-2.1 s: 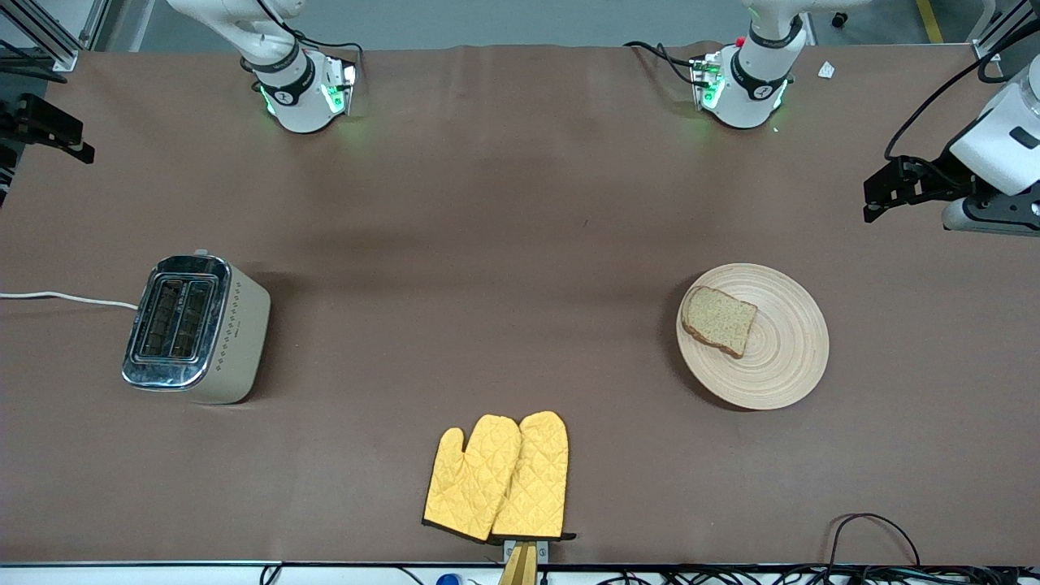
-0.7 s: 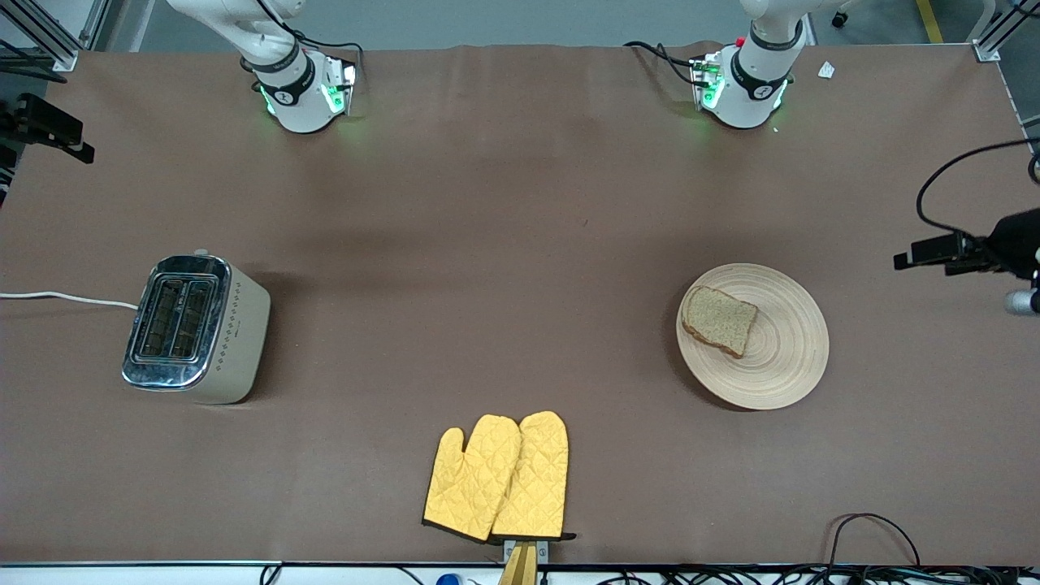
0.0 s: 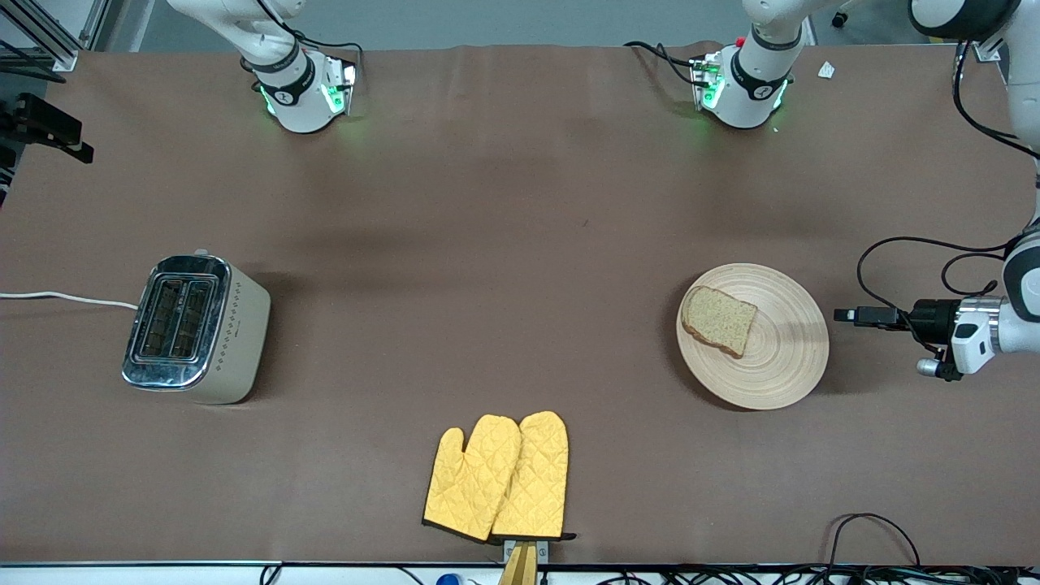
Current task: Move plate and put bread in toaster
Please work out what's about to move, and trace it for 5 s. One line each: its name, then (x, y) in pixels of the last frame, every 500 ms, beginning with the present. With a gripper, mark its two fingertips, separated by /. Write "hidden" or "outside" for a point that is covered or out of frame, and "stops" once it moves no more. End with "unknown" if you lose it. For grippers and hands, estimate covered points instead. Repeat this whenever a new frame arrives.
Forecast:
round wooden plate: (752, 336) (752, 336) (752, 336) (749, 337) (732, 339) (676, 341) (576, 356) (478, 349) (439, 340) (430, 337) (427, 335)
slice of bread: (718, 320) (718, 320) (718, 320) (716, 321) (699, 322) (645, 322) (545, 338) (449, 333) (413, 326) (404, 325) (402, 324)
robot's left gripper: (835, 316)/(853, 321) (820, 318)/(833, 326) (802, 322)/(812, 329) (802, 328)/(805, 330) (794, 337)/(796, 339) (739, 342)/(740, 343) (646, 352)/(647, 353) (526, 338)/(529, 339) (492, 330)/(495, 331) (478, 324)/(481, 325) (473, 326)/(485, 329)
robot's right gripper: (17, 161)/(90, 157) (17, 161)/(90, 157) (17, 161)/(90, 157) (17, 160)/(89, 157) (15, 160)/(87, 157) (9, 159)/(81, 157) outside/(61, 155) (23, 181)/(89, 178) (59, 211)/(120, 212) (135, 233)/(192, 238) (177, 257)/(229, 266)

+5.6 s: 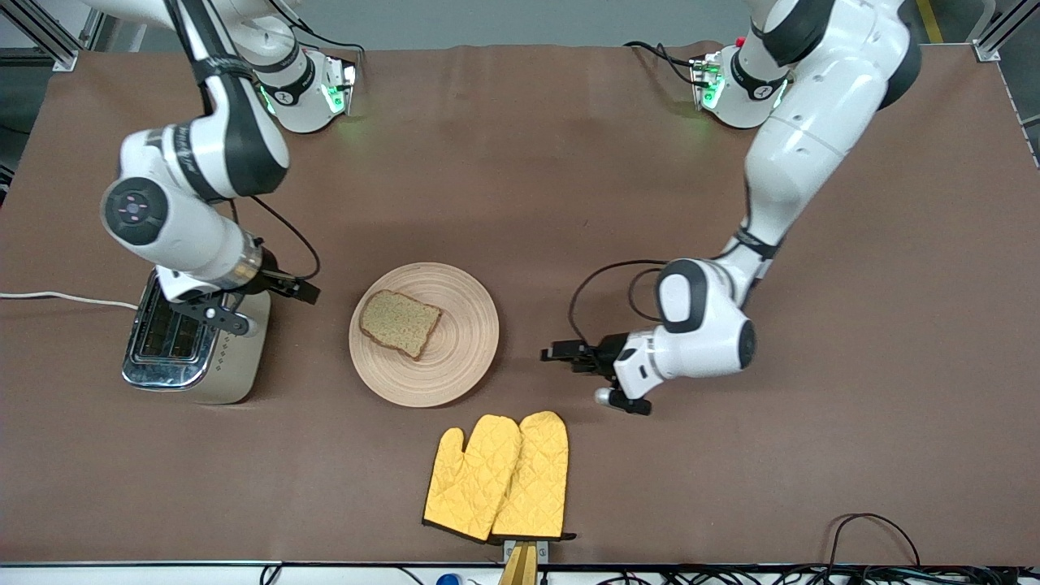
slice of bread: (400, 323) (400, 323) (400, 323) (400, 323) (400, 323) (400, 323) (373, 320) (343, 315) (301, 308) (228, 291) (189, 288)
robot's left gripper: (541, 356)/(570, 366) (666, 358)/(704, 377) (758, 338)/(808, 358) (829, 289)/(894, 300) (850, 244)/(921, 251) (857, 243)/(927, 251) (848, 231)/(921, 241) (854, 234)/(926, 242) (865, 223)/(937, 229) stops
robot's right gripper: (266, 282)/(311, 298) (326, 291)/(367, 306) (344, 296)/(380, 309) (353, 299)/(379, 307) (360, 302)/(375, 307) (365, 304)/(373, 306) (370, 305)/(371, 305) (345, 294)/(346, 294) (274, 282)/(275, 282) (187, 256)/(188, 256) (139, 253)/(140, 253)

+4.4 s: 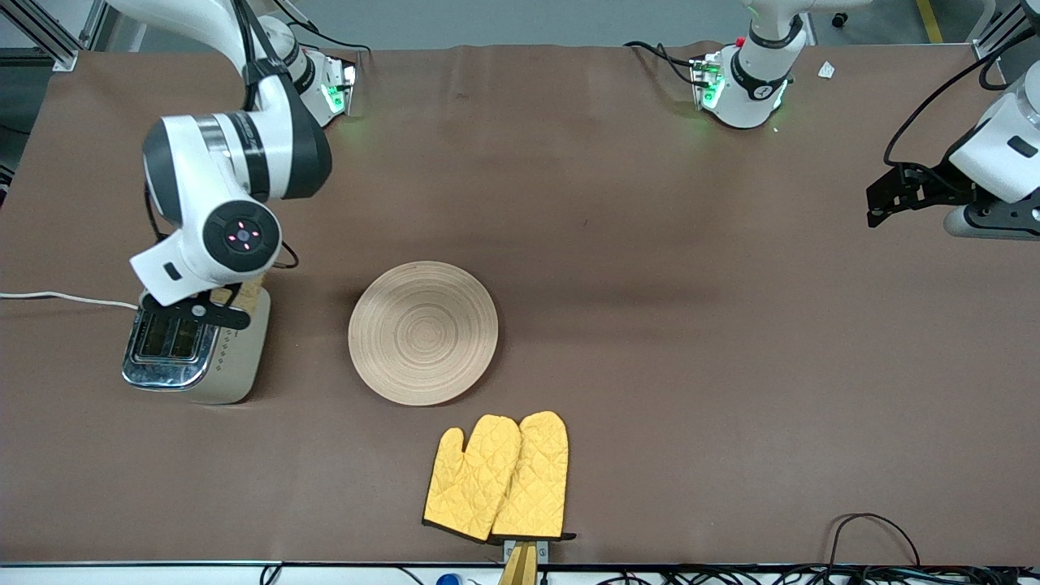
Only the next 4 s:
slice of bread: (234, 292) (192, 287) (172, 299) hidden hidden hidden hidden (184, 320) (184, 320)
robot's right gripper: (198, 259)/(199, 259) (144, 252)/(145, 253) (115, 277)/(116, 277) (134, 289)/(134, 289) (152, 301)/(153, 301) (167, 303)/(178, 305) (174, 296)/(227, 308) (159, 261)/(220, 281) (65, 181)/(129, 197)

